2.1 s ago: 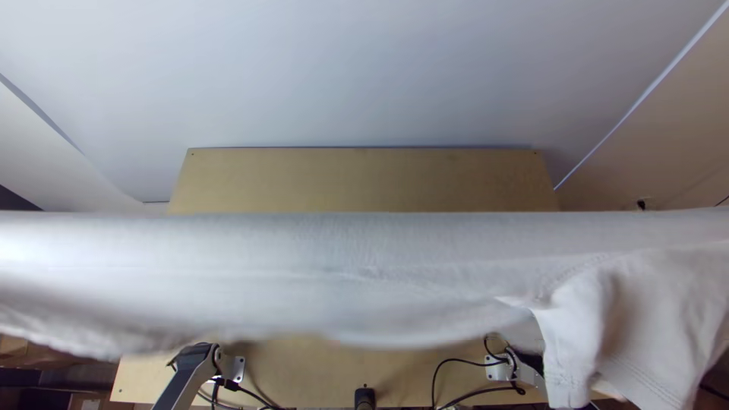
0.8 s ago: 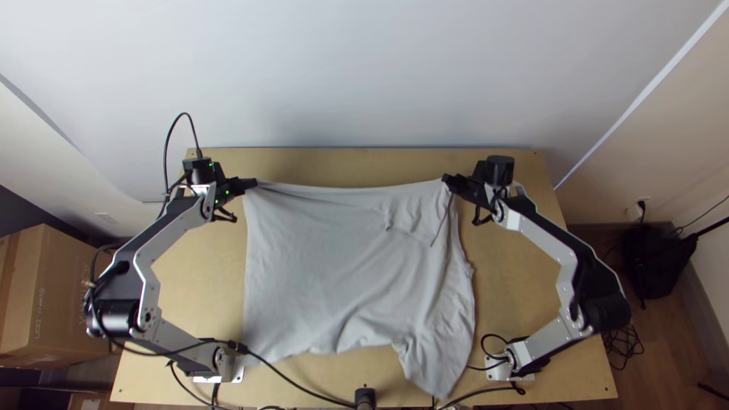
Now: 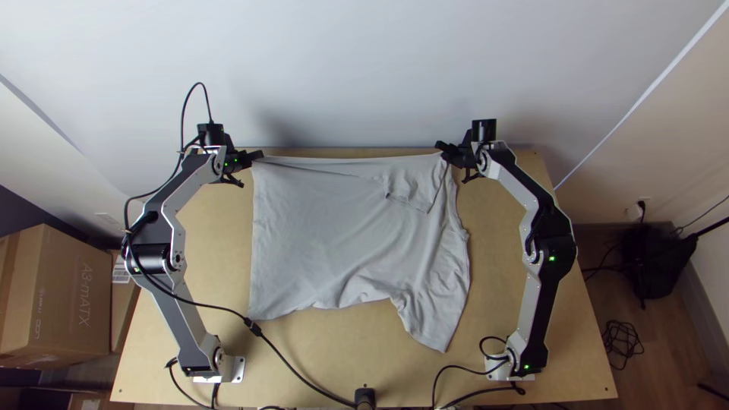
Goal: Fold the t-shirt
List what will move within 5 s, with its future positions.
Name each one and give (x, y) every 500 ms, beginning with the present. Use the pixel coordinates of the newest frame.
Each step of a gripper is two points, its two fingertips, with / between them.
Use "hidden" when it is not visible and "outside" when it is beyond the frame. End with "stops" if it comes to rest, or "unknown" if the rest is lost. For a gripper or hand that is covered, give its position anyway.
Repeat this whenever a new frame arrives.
robot's left gripper: (235, 164)/(260, 156) (238, 170)/(264, 161) (240, 190)/(266, 181) (241, 207)/(266, 197) (244, 227)/(269, 217) (231, 222)/(255, 210) (213, 211)/(239, 200) (198, 208)/(228, 198) (196, 212)/(227, 203) (221, 285)/(251, 296) (229, 303)/(254, 319)
robot's right gripper: (432, 147)/(453, 159) (433, 154)/(455, 166) (438, 161)/(461, 174) (439, 179)/(462, 191) (437, 198)/(460, 210) (450, 199)/(474, 212) (465, 255)/(491, 272) (449, 299)/(478, 311) (438, 314)/(468, 322) (433, 317)/(463, 322) (432, 313)/(462, 319)

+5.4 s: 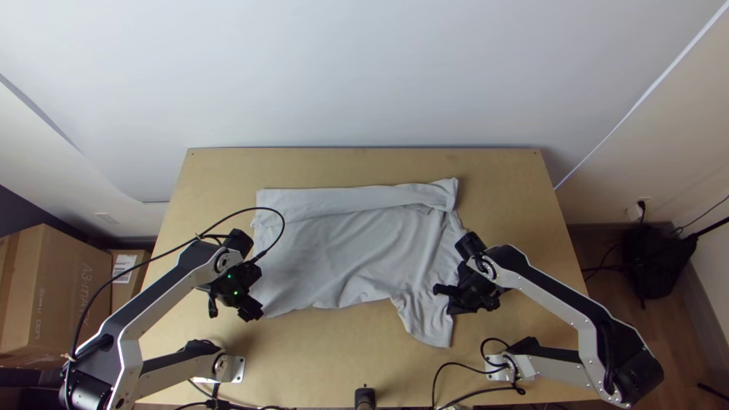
light gray t-shirt: (362, 253) (362, 252) (361, 247) (360, 237) (359, 226) (359, 217) stops
robot's left gripper: (236, 306)/(259, 324) (247, 313)/(267, 332) (233, 300)/(255, 316) (245, 283)/(245, 283) (242, 227)/(242, 227) (243, 204)/(243, 204) (259, 199)/(259, 199) (250, 202)/(275, 204) (236, 206)/(259, 203) (246, 222)/(264, 215) (264, 220)/(282, 214)
robot's right gripper: (432, 310)/(461, 316) (434, 297)/(463, 306) (450, 278)/(479, 289) (458, 258)/(488, 268) (454, 225)/(483, 236) (443, 195)/(471, 206) (438, 182)/(464, 193) (435, 185)/(459, 196) (459, 174)/(481, 190) (457, 170)/(471, 193) (458, 166)/(472, 190)

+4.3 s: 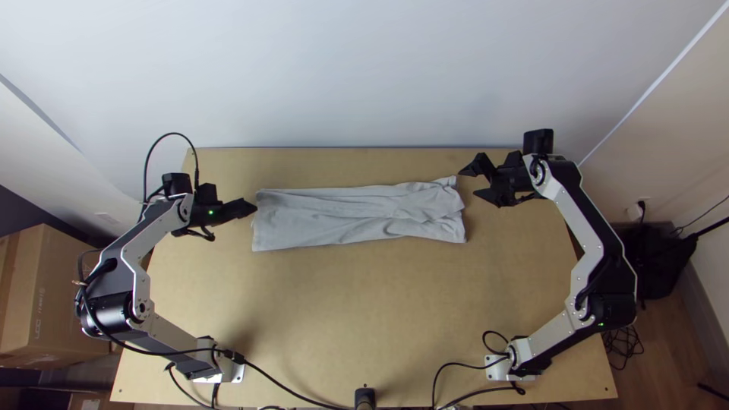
light gray t-shirt: (360, 215) (360, 215) (361, 215) (319, 219) (290, 221) (314, 213) (329, 210) (336, 213) stops
robot's left gripper: (241, 216)/(260, 209) (253, 224)/(270, 217) (273, 219)/(292, 212) (205, 235)/(224, 223) (206, 212)/(228, 206) (268, 186)/(292, 182) (309, 180)/(335, 177) (344, 187)/(371, 187) (349, 167)/(377, 168) (233, 109)/(265, 103) (119, 111)/(156, 96)
robot's right gripper: (457, 171)/(473, 192) (459, 166)/(472, 190) (460, 165)/(474, 189) (462, 165)/(475, 189) (462, 165)/(476, 189) (481, 171)/(493, 196) (487, 185)/(499, 210) (485, 191)/(497, 216) (432, 214)/(452, 229) (383, 200)/(404, 210) (368, 192)/(388, 200)

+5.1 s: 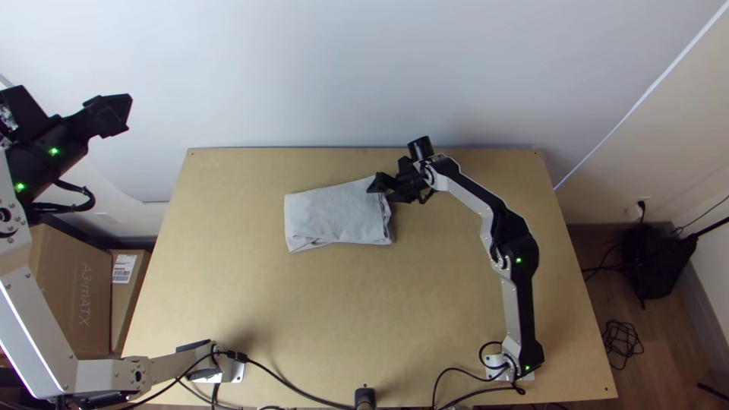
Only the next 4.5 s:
light gray t-shirt: (338, 214) (385, 204) (432, 194) (480, 183) (488, 184) (496, 184) stops
robot's left gripper: (104, 113)/(142, 96) (88, 115)/(126, 96) (86, 111)/(124, 92) (88, 108)/(125, 90) (87, 107)/(125, 89) (67, 94)/(108, 78) (81, 136)/(125, 126) (153, 219)/(188, 213) (184, 249)/(216, 245) (195, 251)/(227, 250)
robot's right gripper: (364, 191)/(384, 199) (360, 195)/(380, 203) (413, 180)/(430, 193) (509, 170)/(520, 191) (572, 172)/(581, 196) (695, 80)/(727, 103) (678, 119)/outside (566, 231)/(614, 232) (533, 239)/(564, 246) (527, 246)/(555, 256)

